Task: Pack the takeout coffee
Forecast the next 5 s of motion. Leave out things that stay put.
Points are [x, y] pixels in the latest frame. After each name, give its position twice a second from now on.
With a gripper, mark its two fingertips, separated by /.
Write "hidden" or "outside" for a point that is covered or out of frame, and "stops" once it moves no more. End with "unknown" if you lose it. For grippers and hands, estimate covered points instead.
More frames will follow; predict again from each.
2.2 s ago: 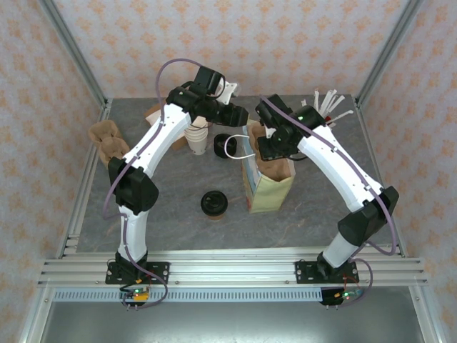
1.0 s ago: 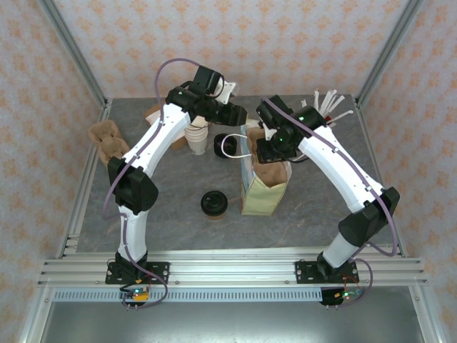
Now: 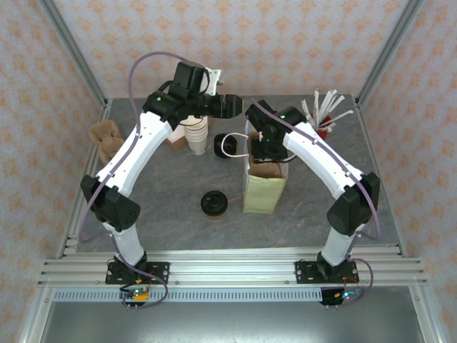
green paper bag with white handles: [265, 168] [263, 165] [260, 163] [260, 162] [259, 160] [259, 159] [261, 159] [262, 159] [264, 159] stops
brown pulp cup carrier: [265, 159] [263, 157] [261, 156] [261, 157] [260, 160] [259, 163] [259, 167] [260, 169] hidden hidden [264, 170]
robot's left gripper: [224, 105]/[241, 106] [212, 123]/[230, 123] [212, 130]/[229, 130] [210, 139]/[226, 138] [208, 140]/[224, 139] [208, 140]/[224, 139] [208, 140]/[224, 139] [208, 140]/[224, 139] [205, 139]/[222, 139] stops
robot's right gripper: [260, 161]/[268, 160] [259, 162]/[266, 162] [255, 151]/[263, 151] [256, 158]/[263, 158] [257, 165]/[264, 165] [254, 166]/[263, 166] [257, 173]/[266, 173] [256, 174]/[268, 173] [254, 174]/[271, 172] [254, 169]/[274, 167] [255, 156]/[276, 154]

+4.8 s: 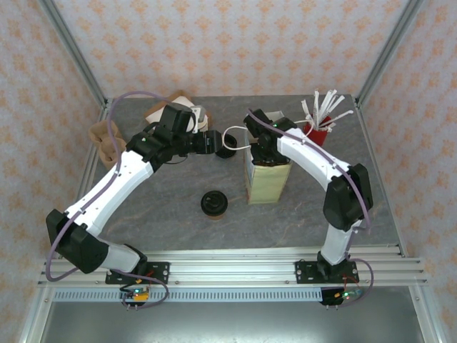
robot's left gripper: [203, 140]/[220, 140] [202, 140]/[219, 140] [214, 143]/[228, 142] [225, 141]/[231, 140] [230, 150]/[233, 150] [214, 148]/[228, 147] [145, 140]/[163, 134] [136, 156]/[154, 148] [137, 157]/[155, 149] [139, 158]/[157, 150] [142, 160]/[159, 152]
robot's right gripper: [255, 161]/[275, 159] [256, 153]/[278, 150] [260, 141]/[283, 138] [261, 132]/[284, 129] [258, 118]/[282, 116] [245, 130]/[268, 124] [209, 184]/[225, 164] [208, 209]/[223, 188] [209, 209]/[223, 190] [209, 211]/[222, 193] [210, 210]/[222, 194]

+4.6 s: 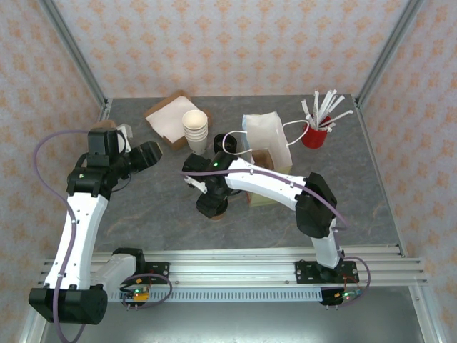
brown coffee cup with black lid: [214, 205] [215, 205] [215, 204] [215, 204] [215, 204] [215, 200] [215, 176] [241, 134] [269, 134] [273, 144] [272, 153]
robot's left gripper: [140, 159]/[157, 150] [143, 160]/[160, 152] [144, 161]/[161, 152] [145, 161]/[162, 153] [145, 160]/[162, 152] [146, 160]/[163, 152] [149, 158]/[165, 150] [191, 143]/[207, 139] [225, 143]/[232, 142] [233, 154]/[234, 154] [231, 154]/[232, 154]
robot's right gripper: [210, 211]/[222, 194] [210, 210]/[222, 193] [210, 210]/[222, 193] [210, 211]/[222, 193] [212, 209]/[222, 194] [213, 207]/[223, 194] [210, 180]/[222, 167] [250, 132]/[266, 127] [275, 130]/[294, 127] [273, 144]/[290, 141] [265, 150]/[282, 147]

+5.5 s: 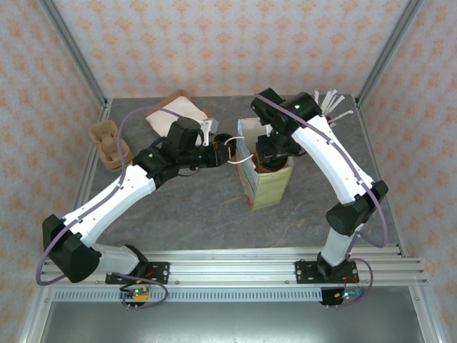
brown coffee cup with black lid: [271, 158] [270, 159] [269, 160] [269, 160] [268, 161] [266, 161] [266, 162] [267, 166] stops
robot's right gripper: [266, 158]/[283, 154] [265, 160]/[281, 156] [264, 163]/[280, 159] [262, 165]/[277, 160] [261, 166]/[275, 160] [259, 161]/[274, 155] [259, 163]/[273, 156] [262, 168]/[275, 161] stops

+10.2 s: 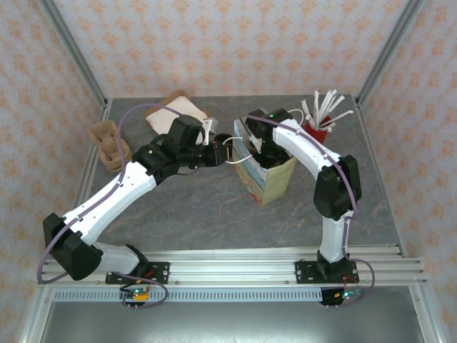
robot's left gripper: [227, 154]/[228, 153] [227, 154]/[228, 153] [227, 154]/[228, 153] [227, 154]/[228, 153] [227, 154]/[228, 153] [227, 154]/[228, 153] [227, 154]/[228, 153] [227, 154]/[228, 153] [227, 154]/[228, 153] [222, 153]/[233, 153] [205, 135]/[227, 133]
robot's right gripper: [263, 176]/[276, 170] [263, 177]/[276, 171] [263, 176]/[276, 171] [263, 177]/[276, 171] [262, 177]/[278, 170] [259, 177]/[280, 168] [258, 173]/[278, 165] [256, 162]/[277, 154] [253, 145]/[276, 138] [264, 125]/[290, 120] [333, 103]/[361, 111]

